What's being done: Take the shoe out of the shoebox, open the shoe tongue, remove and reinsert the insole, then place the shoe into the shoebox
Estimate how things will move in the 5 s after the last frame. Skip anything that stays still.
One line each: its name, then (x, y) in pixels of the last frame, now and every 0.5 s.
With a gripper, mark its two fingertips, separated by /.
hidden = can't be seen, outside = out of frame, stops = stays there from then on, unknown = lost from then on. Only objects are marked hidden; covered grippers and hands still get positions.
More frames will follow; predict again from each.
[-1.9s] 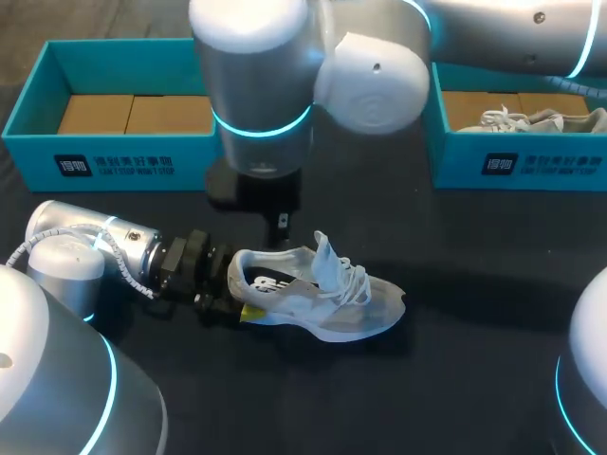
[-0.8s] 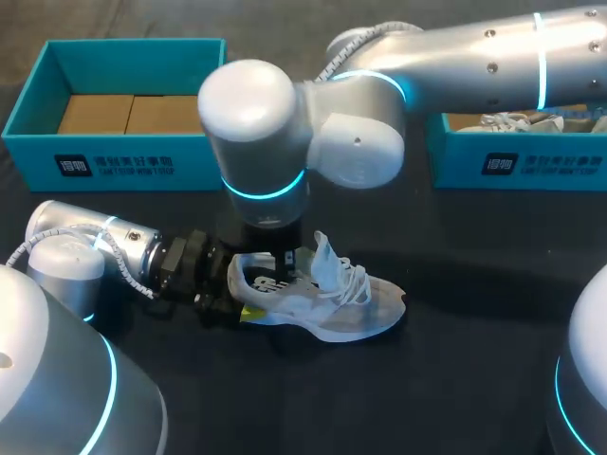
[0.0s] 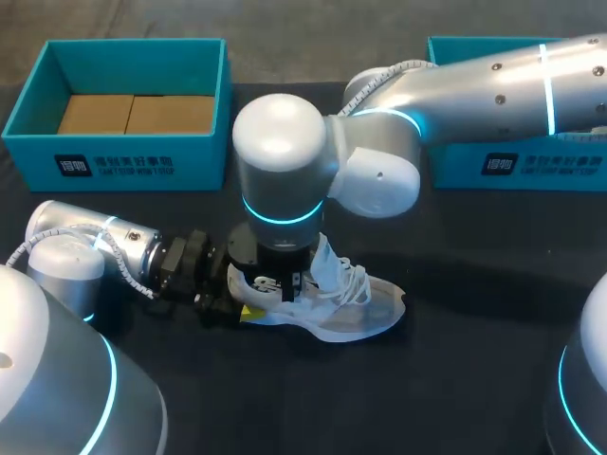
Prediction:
robot's right gripper: (291, 286)/(291, 286) (292, 296)/(292, 296) (308, 291)/(308, 291) (311, 296)/(316, 278) (314, 298)/(319, 280) (312, 304)/(317, 291) (308, 306)/(308, 304) (303, 307)/(304, 306) (300, 295)/(300, 294) (301, 287)/(301, 286) (307, 285)/(308, 284)

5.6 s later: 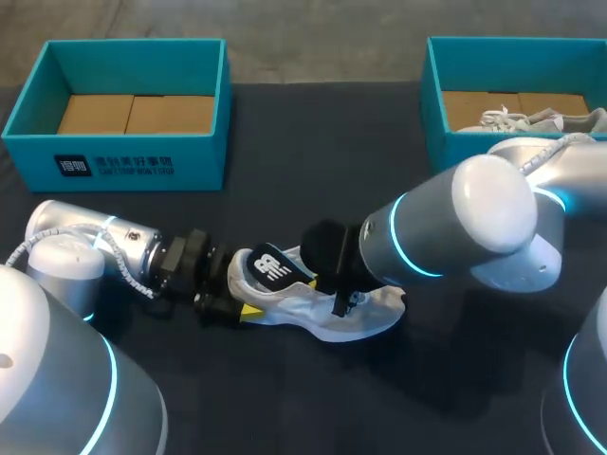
robot's right gripper: (315, 283)/(315, 282) (310, 288)/(315, 262) (302, 279)/(306, 256) (290, 275)/(298, 242) (289, 275)/(301, 229) (277, 271)/(296, 229) (270, 266)/(286, 244) (267, 263)/(282, 248) (273, 264)/(289, 251) (274, 269)/(289, 258) (274, 273)/(288, 264)

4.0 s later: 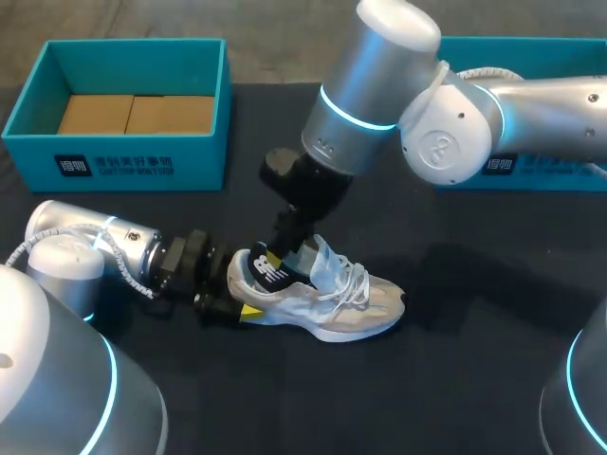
black insole: (312, 290) (312, 290) (312, 290) (312, 290) (312, 290) (309, 285) (305, 278) (297, 260) (290, 236) (284, 212) (283, 183)
robot's right gripper: (273, 264)/(289, 251) (274, 269)/(289, 258) (274, 273)/(288, 264) (275, 278)/(288, 270) (278, 279)/(286, 274) (277, 274)/(278, 273) (275, 259)/(276, 258) (271, 242)/(272, 241) (259, 212)/(259, 211) (258, 175)/(258, 174) (260, 176)/(261, 174)

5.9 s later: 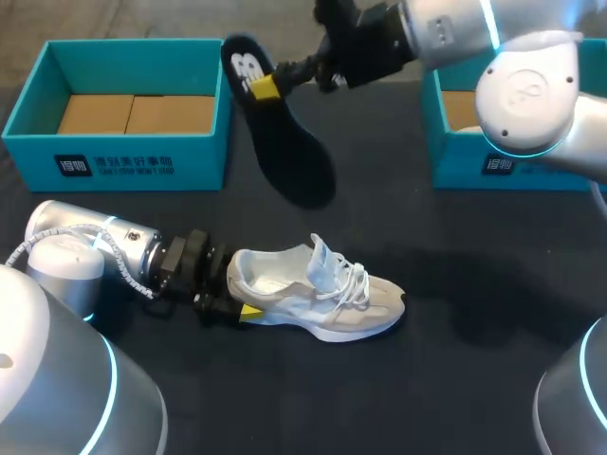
black insole: (281, 128) (303, 93) (321, 91) (350, 69) (380, 45) (407, 34) (425, 34) (442, 35) (459, 37) (457, 48) (427, 74)
robot's right gripper: (254, 89)/(254, 88) (285, 45)/(286, 44) (303, 43)/(303, 42) outside outside outside outside outside outside outside (404, 1)/(404, 2)

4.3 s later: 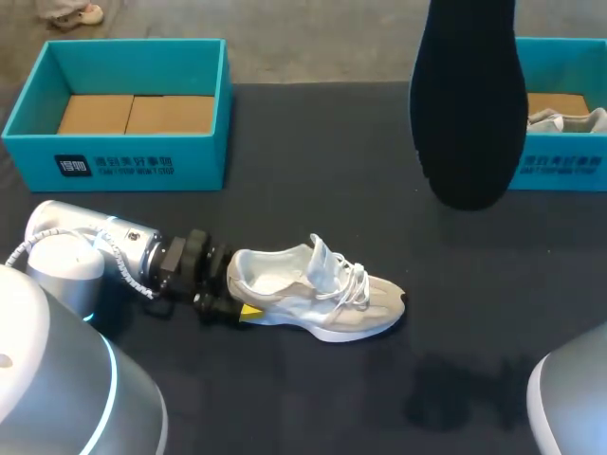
black insole: (469, 38) (439, 64) (408, 90) (377, 116) stops
robot's left gripper: (274, 275)/(264, 310) (274, 275)/(264, 310) (274, 275)/(264, 310) (274, 275)/(264, 310) (274, 275)/(264, 310) (267, 269)/(254, 307) (242, 248)/(230, 287) (235, 227)/(218, 264) (247, 214)/(230, 252) (257, 220)/(239, 259) (266, 224)/(247, 262)
robot's right gripper: outside outside (383, 24)/(383, 25) (378, 34)/(378, 35) stops

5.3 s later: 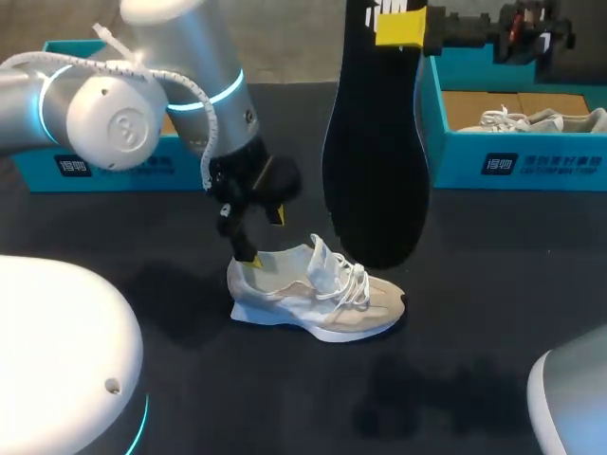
beige and white sneaker: (315, 295) (315, 295) (315, 295) (315, 295) (315, 294) (315, 291) (316, 288) (306, 270) (293, 256) (282, 252) (282, 254)
robot's left gripper: (275, 225)/(257, 264) (280, 221)/(262, 261) (298, 219)/(279, 259) (311, 228)/(294, 266) (318, 240)/(303, 274) (316, 256)/(310, 268) (316, 259)/(316, 261) (313, 242)/(312, 243) (295, 231)/(293, 232) (290, 227)/(288, 228) (300, 240)/(297, 240)

